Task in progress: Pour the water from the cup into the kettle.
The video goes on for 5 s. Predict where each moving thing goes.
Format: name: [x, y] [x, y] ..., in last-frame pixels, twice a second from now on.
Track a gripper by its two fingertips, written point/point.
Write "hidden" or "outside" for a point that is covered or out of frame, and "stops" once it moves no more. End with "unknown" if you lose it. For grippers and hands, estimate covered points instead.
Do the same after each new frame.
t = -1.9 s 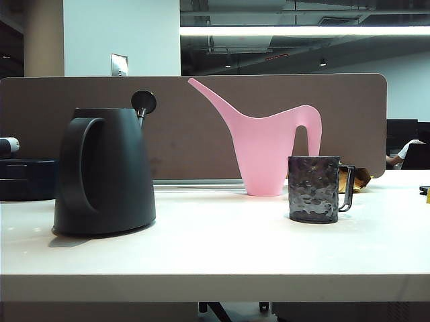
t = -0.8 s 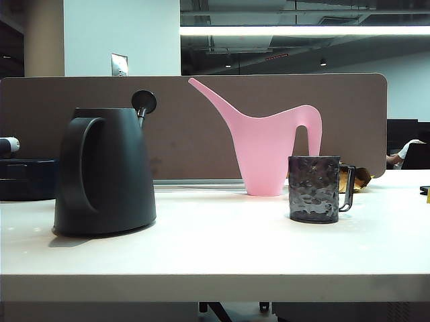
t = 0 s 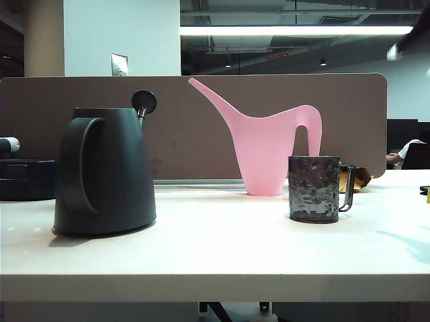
dark textured glass mug: [317, 189] [317, 189] [317, 189] [315, 189] [307, 188] [312, 176] [320, 140] [306, 67] [269, 27] [236, 22] [196, 36]
robot's right gripper: [395, 55]/[429, 73] [365, 128]/[399, 142] [357, 178]/[390, 188] [346, 176]/[377, 185] [322, 187]/[347, 193] [334, 192]/[334, 192] [340, 149]/[341, 149] [330, 79]/[331, 79] [290, 28]/[291, 28] [259, 25]/[260, 25] [212, 41]/[213, 40]

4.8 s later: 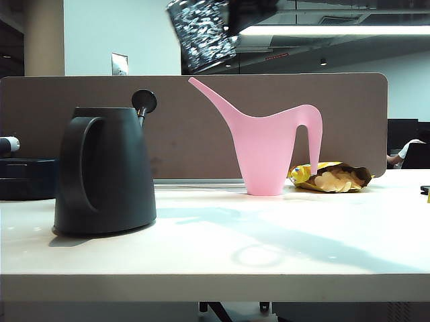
dark textured glass mug: [203, 33] [187, 41] [172, 55] [158, 73] [153, 82] [150, 81] [144, 81] [138, 80] [132, 78] [135, 78] [138, 78]
robot's right gripper: [229, 35]/[230, 34] [206, 40]/[207, 39] [195, 45]/[196, 44] [179, 57]/[180, 57] [170, 67]/[171, 66] [166, 62]/[167, 61] [150, 58]/[150, 57] [147, 57]/[147, 56] [135, 52]/[135, 51] [137, 53]/[137, 52] [138, 53]/[138, 52]

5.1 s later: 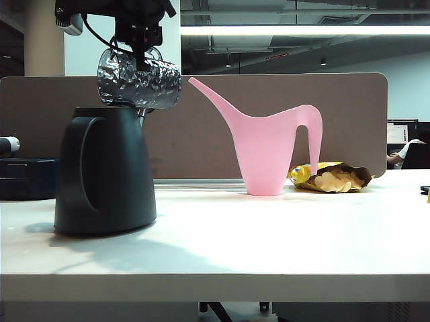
dark textured glass mug: [139, 78] [144, 71] [197, 37] [250, 3] [292, 7] [323, 28] [310, 100] [305, 150] [302, 180] [300, 185] [301, 186]
robot's right gripper: [138, 53]/[138, 52] [141, 45]/[141, 44] outside outside outside [346, 28]/[348, 28] [336, 119]/[338, 119] [327, 159]/[328, 159] [327, 188]/[328, 188] [320, 193]/[335, 196] [332, 181]/[347, 183]

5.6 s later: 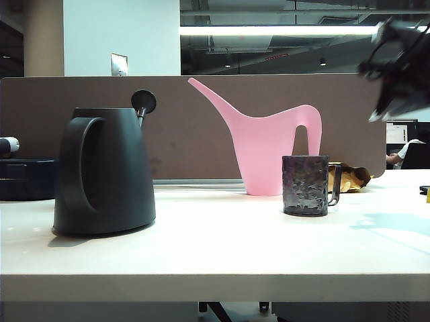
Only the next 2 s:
robot's right gripper: [375, 115]/[385, 116] outside outside outside outside

